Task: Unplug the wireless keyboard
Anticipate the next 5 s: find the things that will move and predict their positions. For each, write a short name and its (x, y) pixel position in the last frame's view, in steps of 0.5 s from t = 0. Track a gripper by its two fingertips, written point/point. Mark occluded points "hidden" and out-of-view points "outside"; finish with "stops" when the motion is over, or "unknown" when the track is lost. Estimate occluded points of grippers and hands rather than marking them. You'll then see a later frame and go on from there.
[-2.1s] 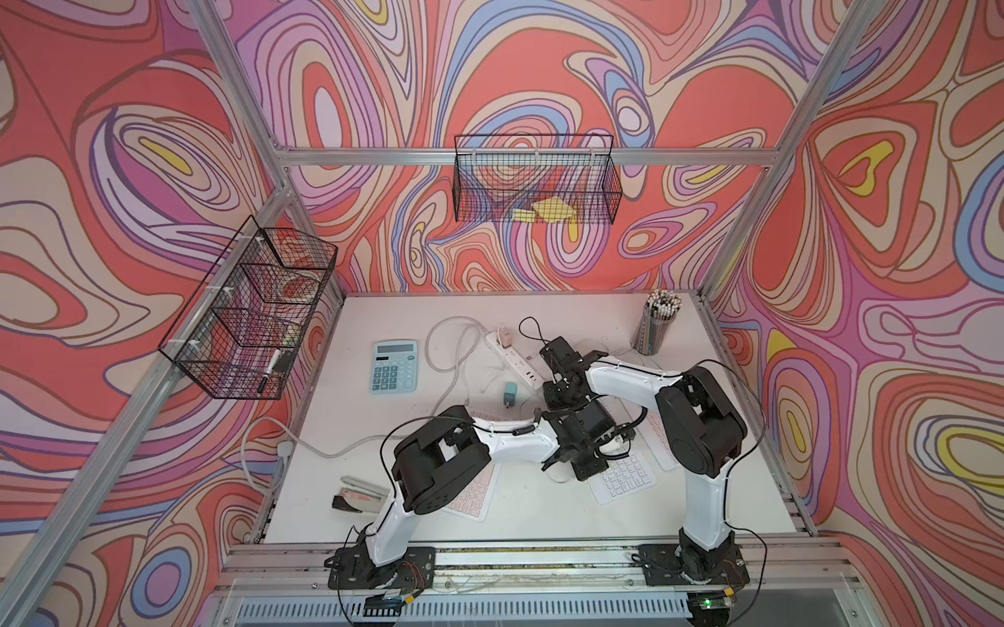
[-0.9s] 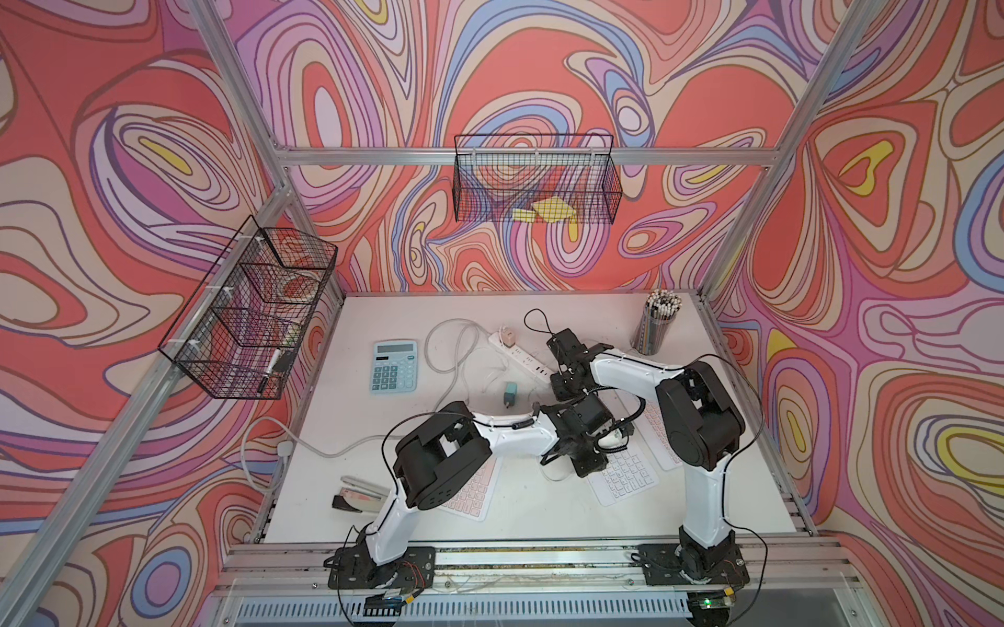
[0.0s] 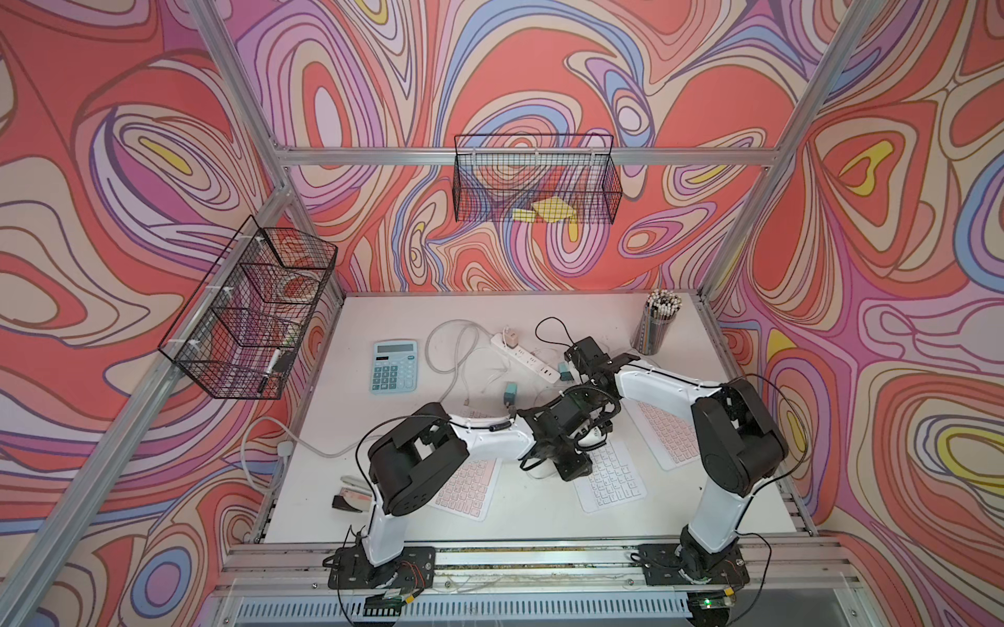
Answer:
robot's left gripper: (582, 460)/(590, 473) (568, 439)/(577, 453) (510, 420)/(523, 427) (487, 413)/(502, 416) (472, 415)/(487, 416) (462, 415)/(477, 414) (461, 405)/(475, 402) (473, 370)/(485, 366) (484, 359)/(494, 355) stops
robot's right gripper: (584, 402)/(586, 401) (586, 393)/(589, 392) (583, 391)/(587, 389) (580, 401)/(589, 398) (585, 409)/(594, 406) (574, 399)/(582, 396) (555, 378)/(561, 376) (527, 361)/(534, 359) (513, 346)/(522, 343) (510, 341)/(517, 338) (504, 344)/(510, 340)

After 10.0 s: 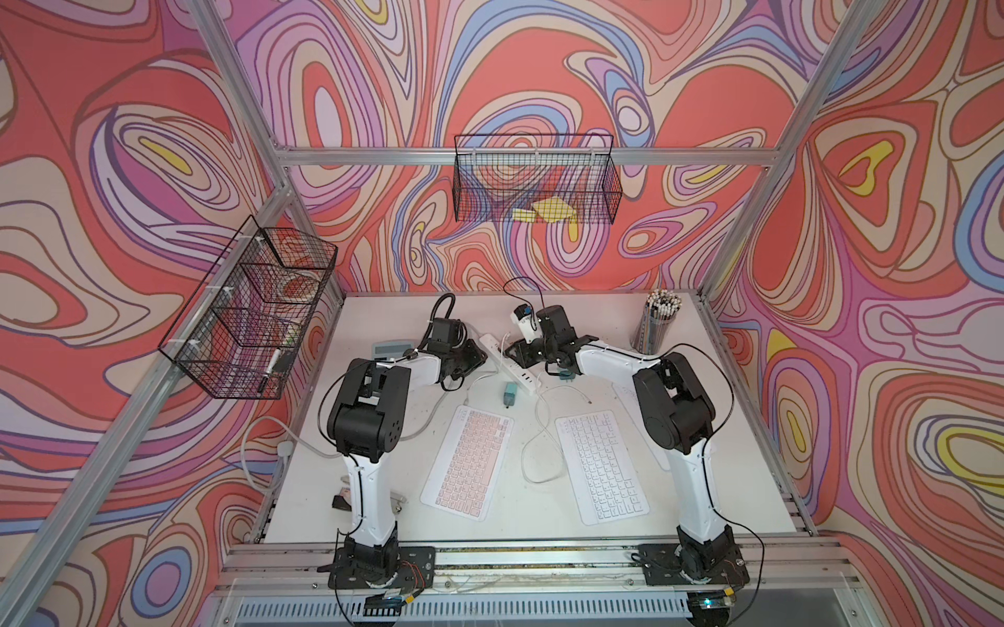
pink charger plug: (508, 346) (504, 350) (494, 356) (493, 357) (496, 356) (495, 353) (494, 353) (497, 353) (492, 358) (486, 364) (481, 366)

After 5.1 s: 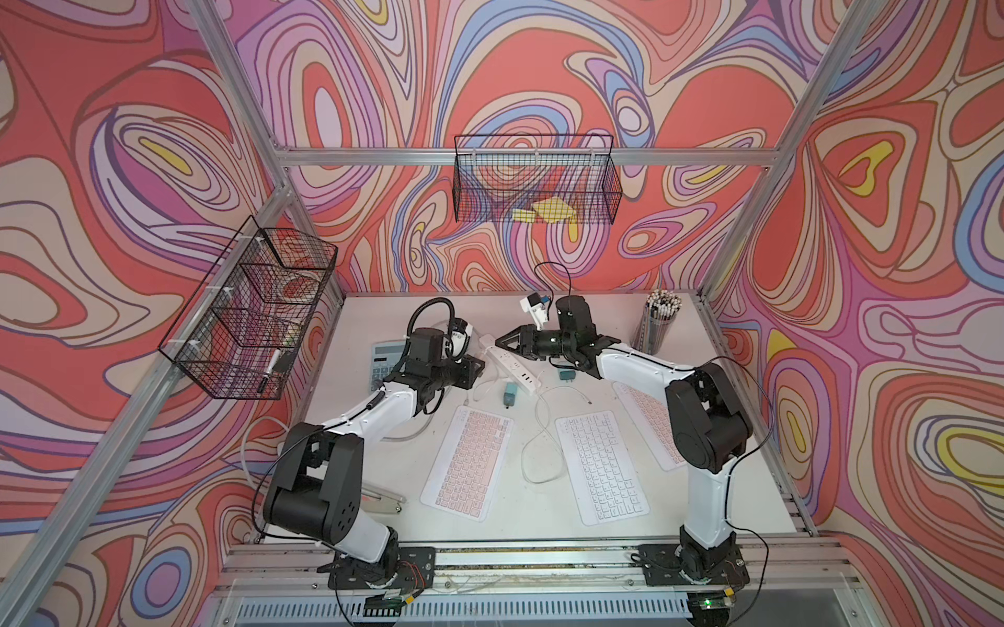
pink charger plug: (480, 367) (479, 365) (479, 367) (481, 368) (480, 372) (472, 380) (453, 382) (435, 406) hidden hidden (413, 422)
robot's left gripper: (475, 362)/(483, 364) (473, 359)/(481, 361) (473, 363)/(481, 365) (476, 361)/(485, 364) (473, 367)/(482, 369) (468, 374)/(477, 376) (447, 376)/(455, 375) (424, 400)/(433, 397) (409, 410)/(418, 405) (404, 411)/(413, 406) (400, 413)/(416, 406)
robot's right gripper: (496, 343)/(501, 345) (482, 354)/(487, 358) (480, 347)/(483, 350) (477, 347)/(478, 349) (481, 344)/(482, 345) (498, 332)/(499, 333) (465, 342)/(466, 343) (454, 368)/(455, 368) (457, 377)/(458, 377) (465, 386)/(466, 386) (463, 386)/(468, 385)

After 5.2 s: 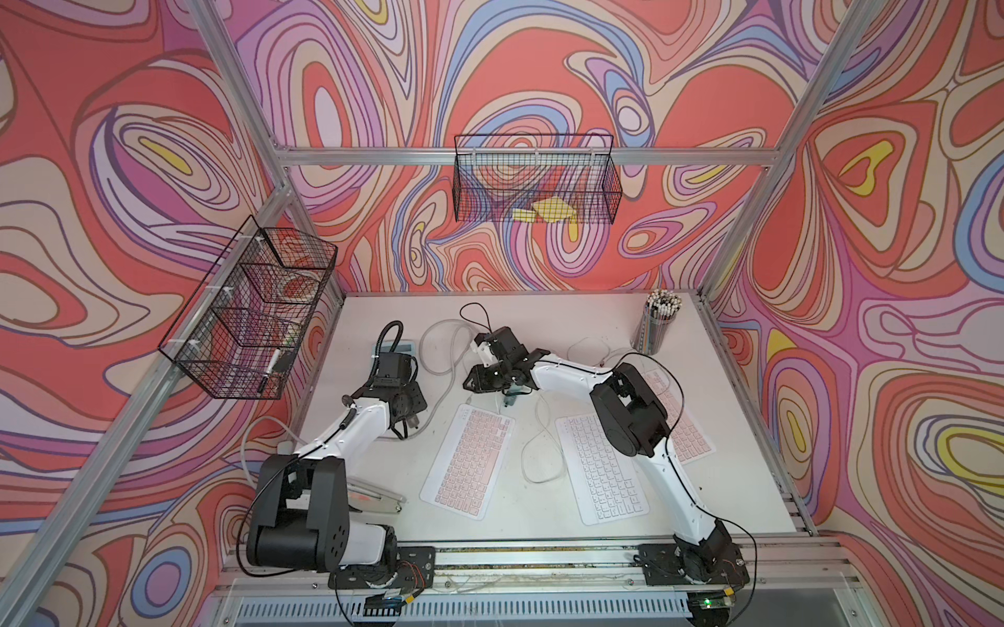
robot's left gripper: (399, 407)/(416, 399) (409, 399)/(425, 392) (419, 403)/(435, 397) (422, 406)/(437, 400) (430, 414)/(445, 409) (451, 443)/(464, 439) (453, 452)/(466, 447) (438, 458)/(453, 452) (445, 442)/(460, 437) (447, 443)/(462, 439) (433, 449)/(447, 442)
robot's right gripper: (465, 385)/(472, 385) (467, 389)/(479, 388) (475, 406)/(488, 404) (474, 419)/(486, 421) (483, 402)/(496, 401) (473, 412)/(479, 411) (475, 406)/(480, 405) (481, 405)/(489, 403) (478, 397)/(485, 397) (468, 389)/(476, 390) (472, 392)/(483, 394)

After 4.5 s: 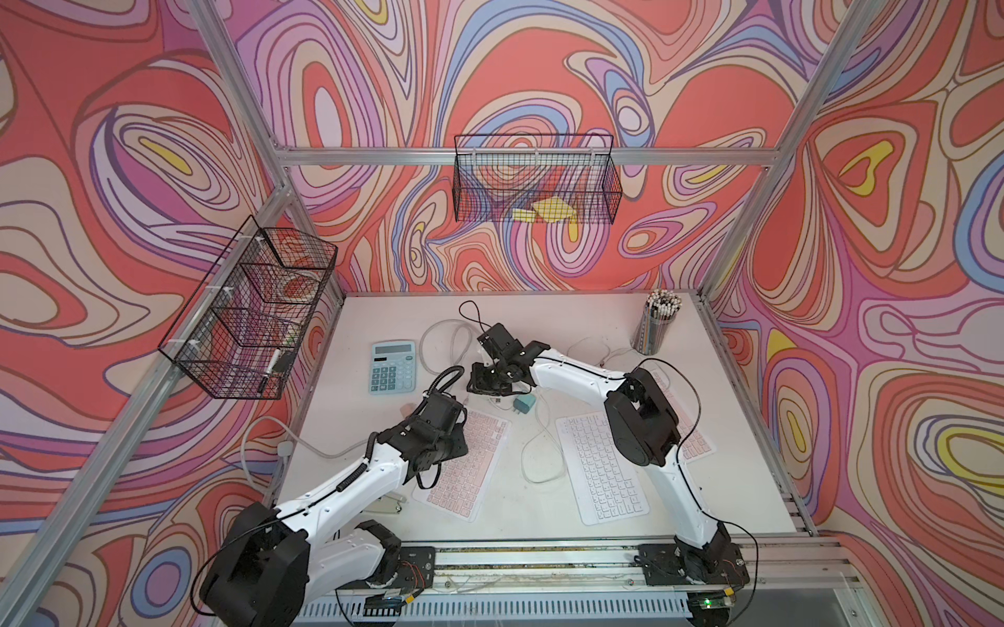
pink keyboard: (463, 464) (463, 465) (464, 465) (466, 466) (477, 469) (479, 470) (481, 471) (485, 477) (491, 484) stops
robot's left gripper: (447, 443)/(462, 438) (433, 449)/(447, 442) (427, 444)/(442, 437) (429, 437)/(444, 430) (442, 437)/(456, 431) (472, 449)/(485, 450) (464, 465)/(480, 466) (470, 475)/(486, 476) (469, 490)/(485, 493) stops
robot's right gripper: (468, 389)/(476, 390) (472, 392)/(483, 394) (463, 395)/(472, 398) (469, 403)/(473, 404) (481, 405)/(484, 406) (488, 404)/(492, 406) (489, 404)/(493, 406) (489, 404)/(493, 406) (489, 405)/(493, 406) (488, 409)/(494, 411) (481, 416)/(487, 419)

